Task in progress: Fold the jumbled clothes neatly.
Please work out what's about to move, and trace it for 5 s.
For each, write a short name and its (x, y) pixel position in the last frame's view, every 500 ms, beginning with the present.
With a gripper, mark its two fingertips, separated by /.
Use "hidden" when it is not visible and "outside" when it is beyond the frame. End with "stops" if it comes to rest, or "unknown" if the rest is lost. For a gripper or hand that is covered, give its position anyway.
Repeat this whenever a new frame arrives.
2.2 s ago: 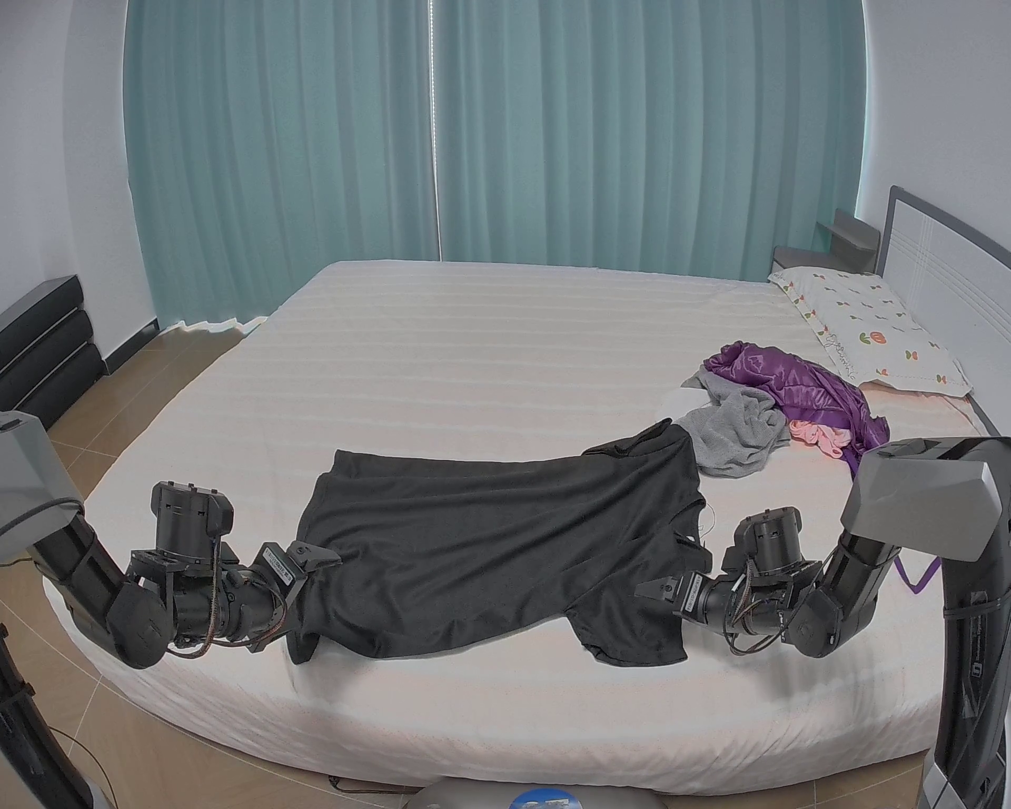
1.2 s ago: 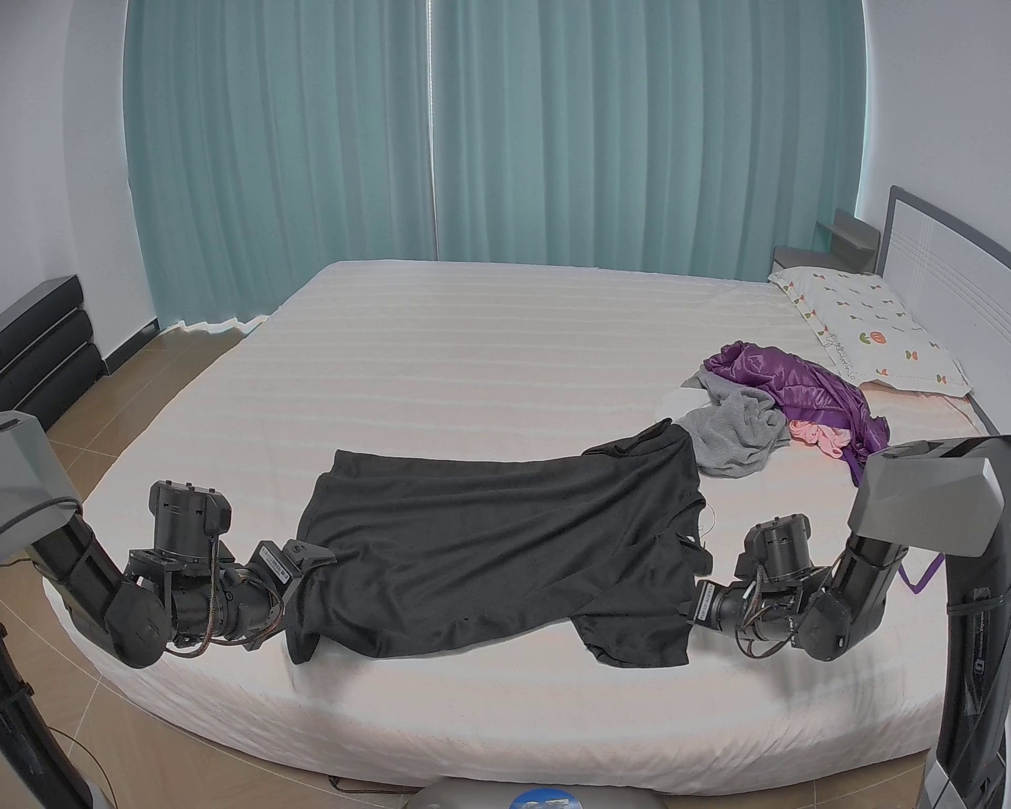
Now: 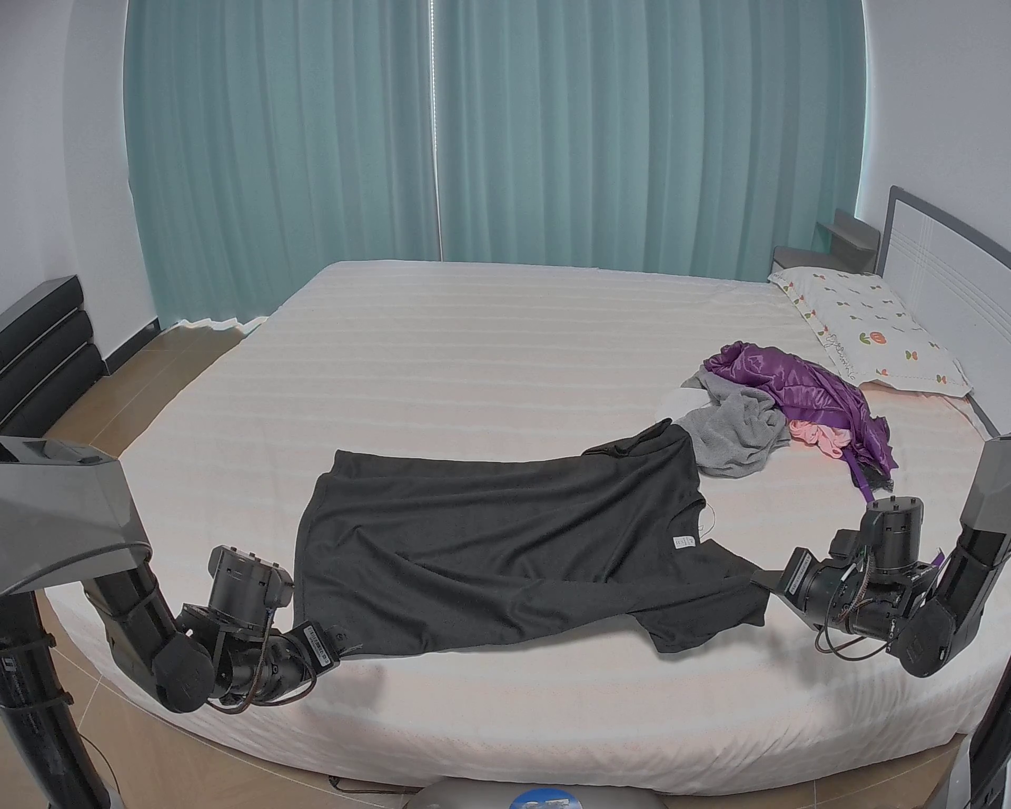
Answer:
black T-shirt: (518, 548) (518, 548) (518, 548) (518, 548) (518, 551) (517, 571) (517, 586) stops
robot's left gripper: (295, 674)/(356, 641) (289, 662)/(349, 632) (315, 648)/(319, 646) (271, 622)/(274, 620) (231, 607)/(235, 605) (227, 644)/(231, 642) (248, 681)/(252, 681) (249, 684)/(253, 683) (249, 684)/(253, 683) (249, 686)/(253, 685) (250, 690)/(260, 688)
robot's right gripper: (756, 577)/(758, 579) (757, 577)/(759, 579) (756, 580)/(758, 582) (762, 584)/(764, 586) (768, 607)/(770, 609) (759, 673)/(762, 674) (737, 693)/(741, 694) (719, 644)/(765, 665) (734, 641)/(743, 645) (765, 658)/(768, 660) (767, 661)/(787, 672)

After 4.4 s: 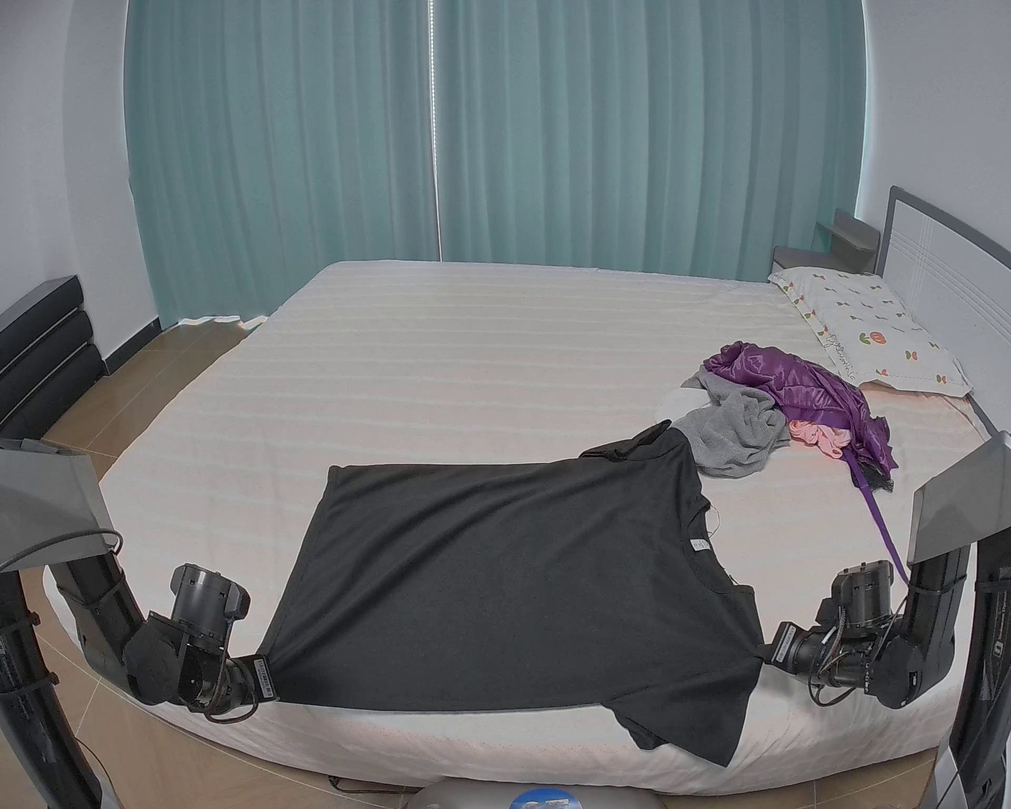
black T-shirt: (520, 589) (522, 591) (524, 592) (531, 594) (540, 596) (543, 600) (526, 615) (532, 615) (538, 616) (542, 619) (542, 626)
robot's left gripper: (249, 686)/(253, 685) (252, 689)/(256, 688) (231, 665)/(295, 643) (241, 626)/(291, 585) (242, 615)/(288, 567) (242, 613)/(288, 565) (252, 600)/(300, 552) (262, 593)/(310, 545) stops
robot's right gripper: (759, 651)/(762, 653) (775, 665)/(781, 668) (751, 621)/(791, 651) (743, 592)/(780, 626) (740, 594)/(775, 632) (738, 594)/(773, 631) (736, 597)/(771, 634) (736, 599)/(771, 638) stops

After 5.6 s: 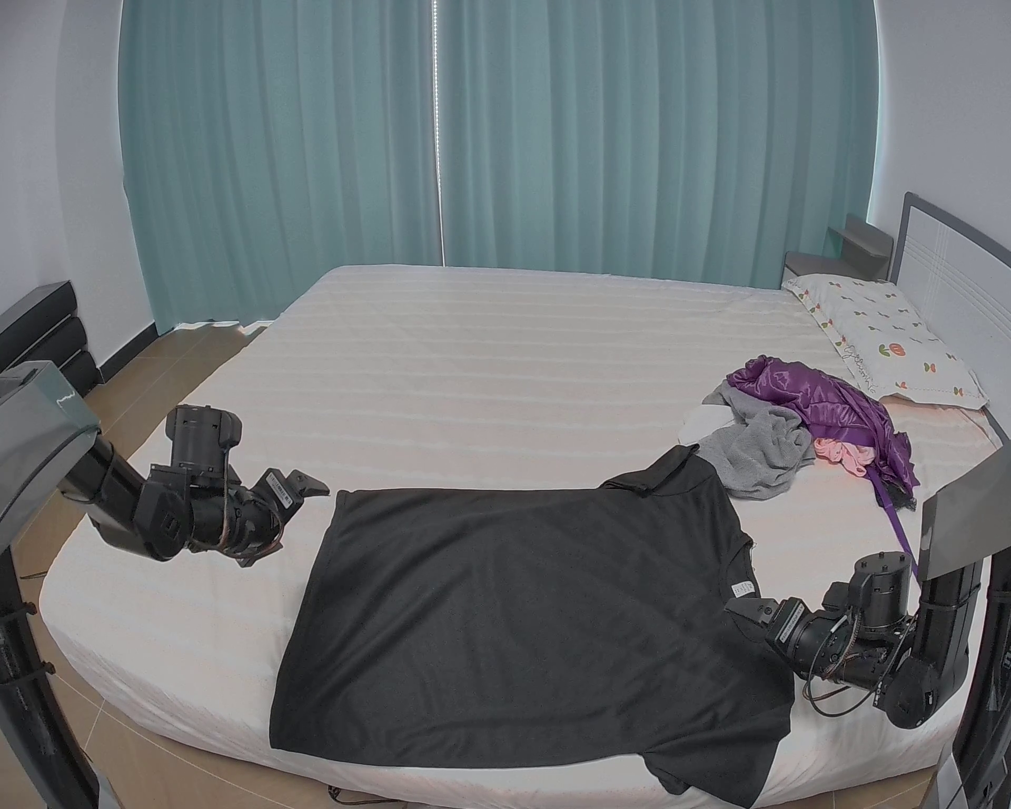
black T-shirt: (542, 627) (542, 627) (542, 627) (542, 627) (539, 626) (537, 625) (536, 624) (536, 624) (536, 611) (536, 592) (536, 580)
robot's left gripper: (279, 541)/(324, 489) (308, 500)/(354, 458) (318, 504)/(362, 466) (337, 503)/(355, 488) (333, 478)/(335, 476) (323, 468)/(325, 466) (318, 467)/(319, 465) (317, 470)/(319, 468) (317, 465)/(319, 463) (308, 442)/(310, 439) (303, 428)/(305, 425)
robot's right gripper: (731, 605)/(767, 643) (732, 605)/(768, 644) (730, 606)/(766, 645) (729, 606)/(765, 644) (708, 574)/(744, 612) (692, 489)/(733, 525) (683, 470)/(728, 497) (682, 472)/(711, 489) (710, 440)/(713, 442) (722, 422)/(724, 424) (725, 413)/(728, 415)

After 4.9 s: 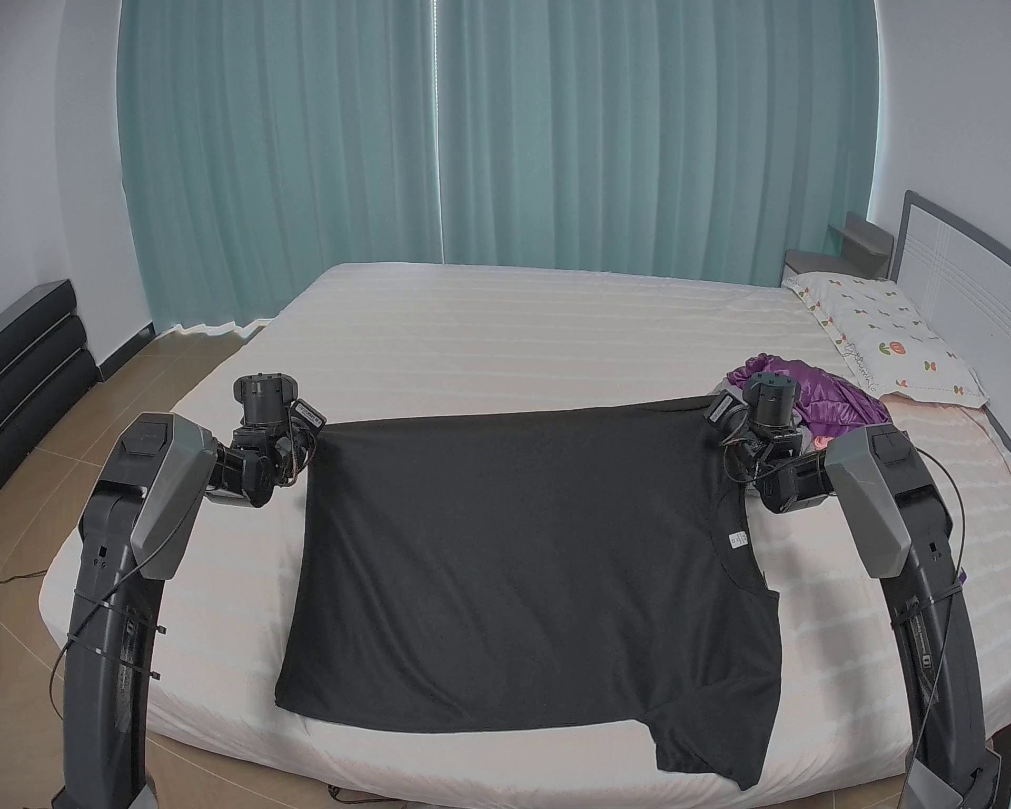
black T-shirt: (536, 578) (536, 589) (536, 600) (536, 602) (536, 602) (535, 591) (533, 568) (532, 559) stops
robot's left gripper: (303, 428)/(304, 425) (310, 440)/(311, 437) (309, 468)/(330, 442) (292, 480)/(324, 433) (276, 500)/(306, 445) (262, 599)/(295, 534) (268, 621)/(303, 560) (271, 660)/(322, 617) (272, 656)/(325, 618) (287, 645)/(290, 643) (283, 646)/(286, 644)
robot's right gripper: (729, 407)/(731, 409) (718, 434)/(720, 435) (692, 432)/(733, 462) (702, 439)/(741, 476) (718, 494)/(758, 537) (747, 580)/(785, 623) (748, 619)/(787, 657) (744, 627)/(782, 663) (739, 636)/(777, 672) (739, 634)/(780, 668) (726, 629)/(771, 660)

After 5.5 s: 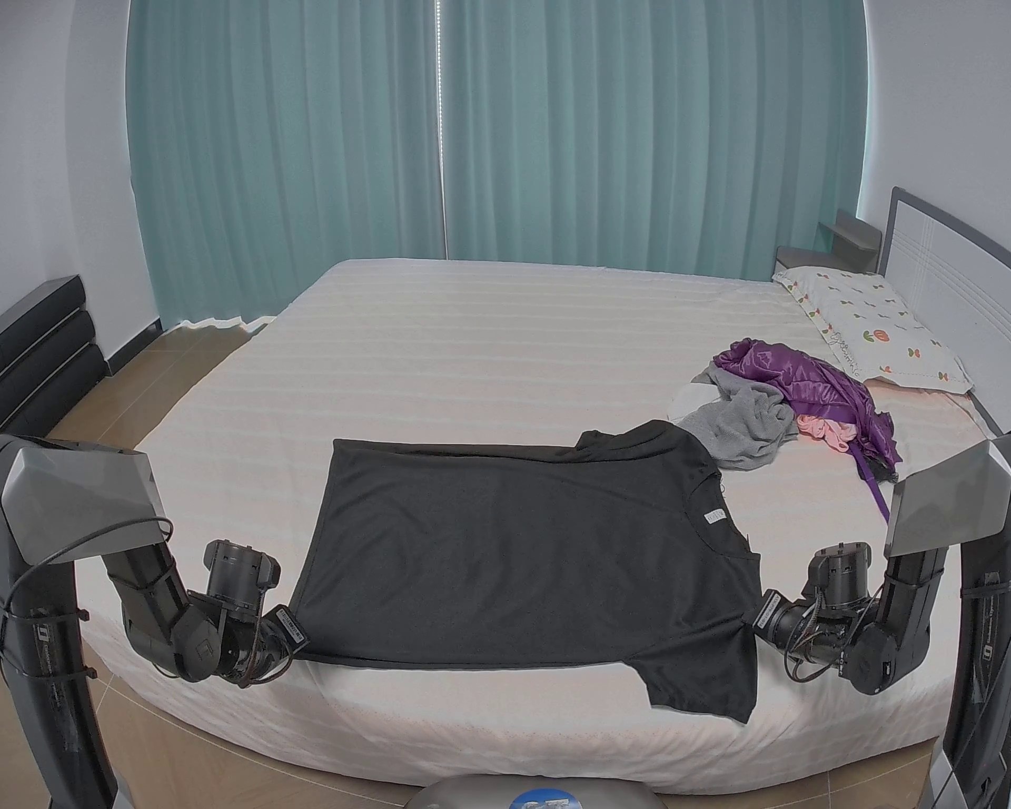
robot's left gripper: (284, 646)/(287, 643) (285, 646)/(288, 644) (286, 645)/(290, 642) (288, 645)/(291, 643) (288, 645)/(291, 642) (276, 655)/(306, 632) (284, 657)/(341, 628) (290, 659)/(337, 640) (300, 657)/(304, 656) (288, 659)/(292, 658) (277, 663)/(281, 661)
robot's right gripper: (747, 617)/(749, 619) (737, 595)/(754, 608) (717, 629)/(763, 649) (712, 638)/(755, 654) (741, 658)/(744, 659) (747, 660)/(750, 661) (746, 661)/(749, 662) (749, 658)/(752, 659) (755, 664)/(758, 665) (768, 666)/(770, 667) (779, 698)/(781, 699)

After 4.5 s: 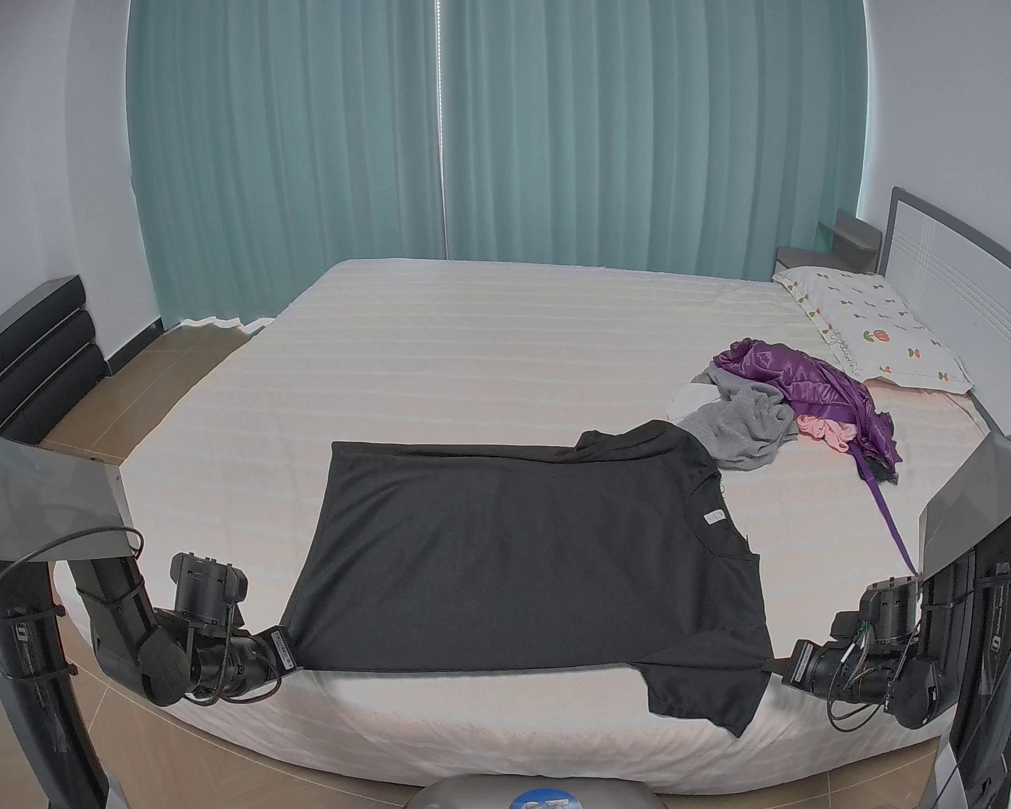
black T-shirt: (534, 559) (539, 574) (535, 589) (534, 602) (533, 595) (533, 581) (534, 576) stops
robot's left gripper: (288, 659)/(292, 658) (277, 663)/(281, 661) (265, 687)/(268, 687) (251, 710)/(255, 710) (250, 695)/(254, 695) (258, 627)/(261, 626) (265, 615)/(269, 614) (281, 603)/(285, 601) (297, 600)/(300, 598) (272, 612)/(330, 582) (262, 610)/(312, 564)
robot's right gripper: (768, 666)/(770, 667) (779, 698)/(781, 699) (793, 696)/(796, 696) (801, 704)/(804, 704) (803, 690)/(806, 690) (794, 621)/(797, 622) (782, 598)/(785, 599) (765, 581)/(768, 582) (750, 577)/(752, 579) (725, 567)/(774, 591) (740, 576)/(784, 610)

